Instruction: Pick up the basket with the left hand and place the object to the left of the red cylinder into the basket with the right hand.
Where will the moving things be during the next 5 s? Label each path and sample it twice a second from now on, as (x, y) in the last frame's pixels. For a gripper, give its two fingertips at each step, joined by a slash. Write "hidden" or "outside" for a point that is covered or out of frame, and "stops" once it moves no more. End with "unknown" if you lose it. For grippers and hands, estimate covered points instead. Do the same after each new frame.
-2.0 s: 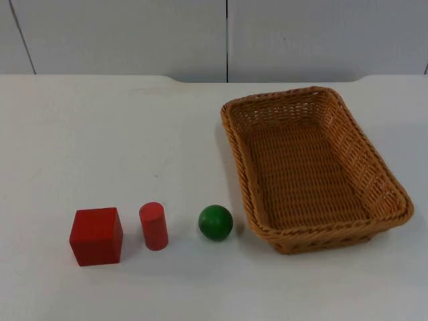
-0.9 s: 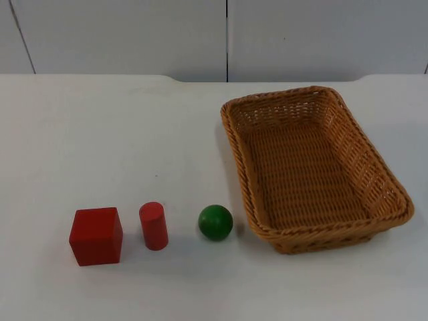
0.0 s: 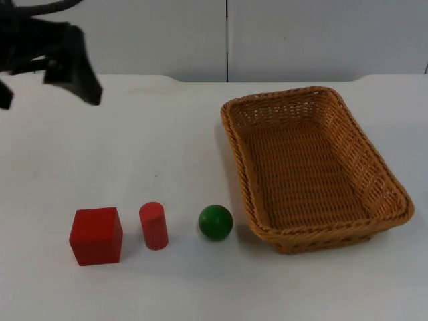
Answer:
brown wicker basket: (312, 169) (312, 169) (312, 169) (311, 154) (310, 78) (215, 20) (67, 10) (53, 37) (47, 32) (45, 30) (39, 21)
robot's left gripper: (30, 98)/(99, 95) (177, 113)/(233, 111) (220, 164)/(272, 161) (260, 166)/(267, 164) (285, 83)/(293, 79) outside outside outside outside outside outside
robot's right gripper: outside outside outside outside outside outside outside outside (351, 134)/(402, 90) (189, 220)/(233, 166) (134, 222)/(173, 163)

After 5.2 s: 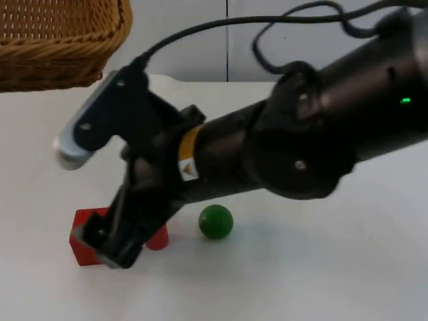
brown wicker basket: (37, 17) (35, 15) (35, 15) (35, 15) (35, 15) (39, 22) (58, 58) (71, 80) (73, 84) (75, 87) (76, 95)
red cube: (96, 236) (96, 236) (96, 236) (88, 239) (143, 261) (207, 254) (313, 139) (334, 60) (227, 37) (119, 13) (130, 67)
robot's left gripper: outside outside outside outside outside outside outside outside/(7, 54) outside/(7, 56) stops
robot's right gripper: (88, 225)/(127, 162) (64, 245)/(102, 186) (54, 247)/(90, 191) (63, 254)/(81, 222) (92, 257)/(109, 221) (174, 317)/(193, 271) (328, 129)/(357, 99) outside outside (89, 12)/outside outside

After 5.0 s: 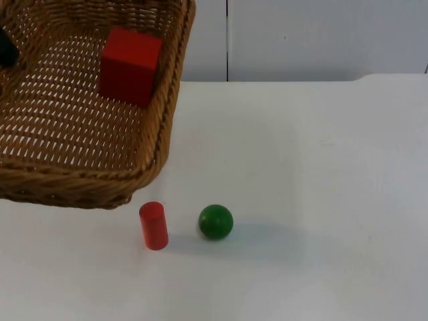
brown wicker basket: (76, 95) (79, 88) (83, 87) (176, 84) (289, 90) (322, 122) (321, 142) stops
red cube: (130, 67) (134, 60) (139, 59) (226, 65) (323, 74) (344, 108) (340, 130) stops
robot's left gripper: outside/(7, 58) (5, 57)/(13, 52) (7, 57)/(14, 53) (114, 53)/(121, 49) (253, 74)/(260, 70) (265, 121)/(271, 117) (254, 118)/(290, 97) (200, 56)/(244, 48) (207, 27)/(256, 20) outside outside

